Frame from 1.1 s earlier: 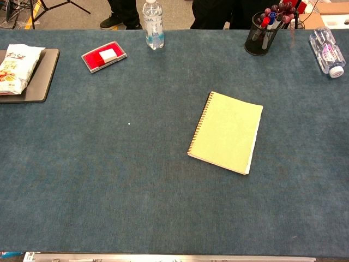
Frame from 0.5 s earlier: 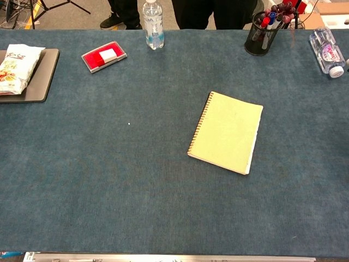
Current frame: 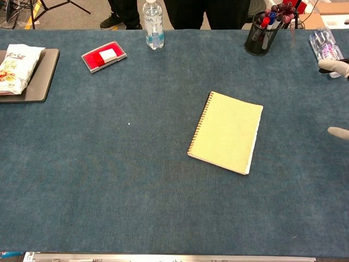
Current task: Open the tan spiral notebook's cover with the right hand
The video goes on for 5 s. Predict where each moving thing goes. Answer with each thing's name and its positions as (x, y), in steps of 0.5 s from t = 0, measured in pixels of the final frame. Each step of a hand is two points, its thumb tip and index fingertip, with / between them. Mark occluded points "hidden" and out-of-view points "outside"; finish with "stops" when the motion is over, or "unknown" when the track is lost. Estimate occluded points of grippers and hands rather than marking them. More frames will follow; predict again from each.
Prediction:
tan spiral notebook: (227, 132) (227, 132) (227, 132) (227, 132) (227, 132) (227, 132) (227, 132) (227, 132) (227, 132) (225, 131) (220, 129)
white five-fingered robot hand: (328, 130)/(319, 63) (307, 129)/(290, 78) (284, 136)/(265, 92) (263, 144)/(243, 103) (258, 145)/(237, 105) (255, 146)/(234, 106) (255, 146)/(233, 108) (256, 147)/(235, 108) (256, 146)/(236, 107) (253, 144)/(232, 105) (248, 140)/(228, 102)

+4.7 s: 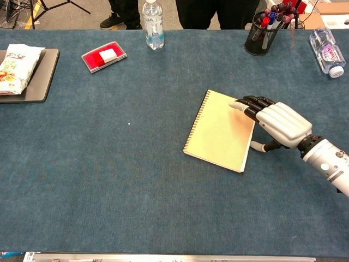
tan spiral notebook: (222, 130) (219, 128) (216, 127) (216, 126) (218, 126) (229, 130) (259, 142) (285, 156) (284, 153) (275, 149) (269, 148)
white five-fingered robot hand: (250, 143)/(230, 104) (246, 137)/(227, 100) (243, 132)/(226, 102) (243, 130)/(230, 111) (245, 129)/(238, 118) (257, 129)/(252, 123) (285, 129)/(280, 124) (299, 124)/(295, 121) (279, 113)/(275, 109) (256, 106)/(244, 87) (242, 107)/(220, 62)

